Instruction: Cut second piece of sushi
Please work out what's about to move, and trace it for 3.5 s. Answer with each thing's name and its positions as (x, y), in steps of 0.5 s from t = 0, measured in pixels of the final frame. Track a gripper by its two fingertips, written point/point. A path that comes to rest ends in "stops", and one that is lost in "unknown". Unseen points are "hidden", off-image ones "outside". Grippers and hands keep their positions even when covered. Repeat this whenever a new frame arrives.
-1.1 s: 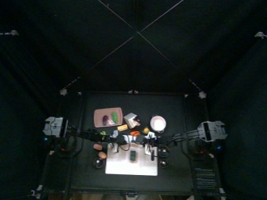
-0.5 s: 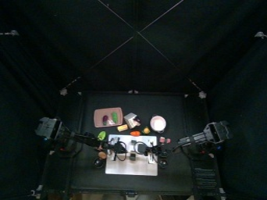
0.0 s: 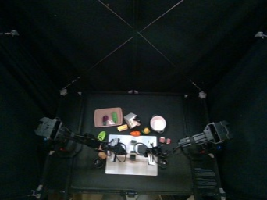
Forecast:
dark green sushi piece: (133, 153) (133, 153) (133, 153) (133, 153) (133, 152) (133, 151) (133, 148) (133, 147)
robot's left gripper: (128, 153)/(128, 155) (129, 153)/(128, 155) (129, 152)/(128, 155) (129, 152)/(128, 155) (129, 152)/(128, 154) (129, 151)/(128, 154) (130, 149)/(129, 152) (130, 147)/(130, 149)

